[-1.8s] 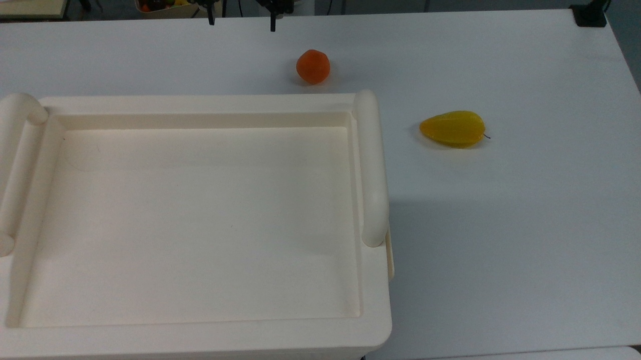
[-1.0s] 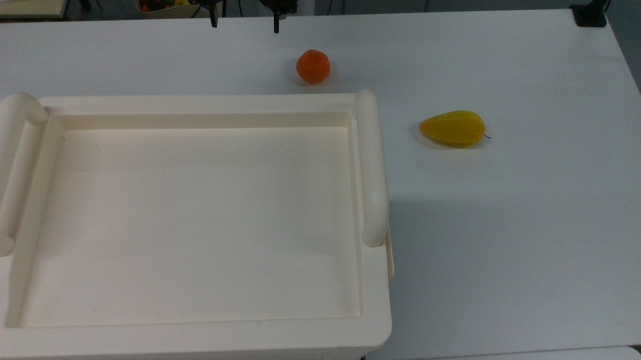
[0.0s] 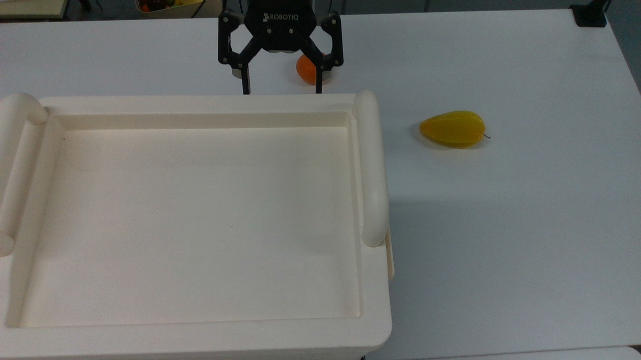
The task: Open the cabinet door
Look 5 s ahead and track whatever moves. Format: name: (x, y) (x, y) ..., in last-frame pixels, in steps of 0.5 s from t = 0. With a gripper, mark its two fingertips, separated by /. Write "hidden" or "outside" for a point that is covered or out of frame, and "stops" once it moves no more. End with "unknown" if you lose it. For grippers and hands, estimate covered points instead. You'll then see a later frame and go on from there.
gripper: (255, 98)/(317, 95) (280, 134)/(342, 129) (292, 140)/(342, 135) (307, 142)/(334, 139) (315, 142)/(327, 141) (316, 142)/(326, 141) (315, 137)/(325, 136) (313, 125)/(323, 124) (290, 96)/(335, 92) (276, 57)/(340, 52) (282, 58)/(355, 50)

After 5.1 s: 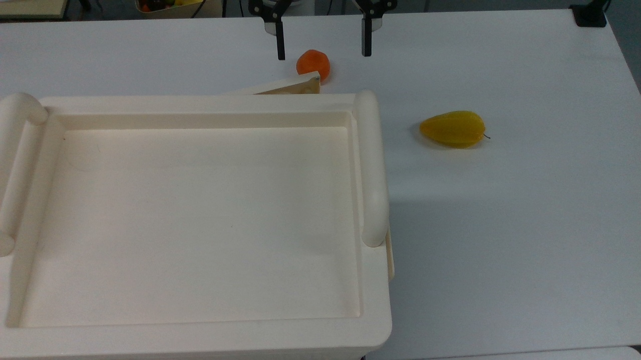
cream cabinet door: (223, 127) (222, 125) (207, 103) (190, 89) (181, 84) (178, 83) (177, 82) (168, 79) (175, 81) stops
gripper: (285, 65)/(359, 57) (292, 94)/(361, 85) (269, 60)/(336, 54) (228, 15)/(291, 10) (215, 13)/(277, 7) (215, 7)/outside (224, 12)/(287, 3) (192, 12)/(254, 7) (197, 13)/(260, 7) (217, 10)/(280, 5) (243, 9)/(307, 3)

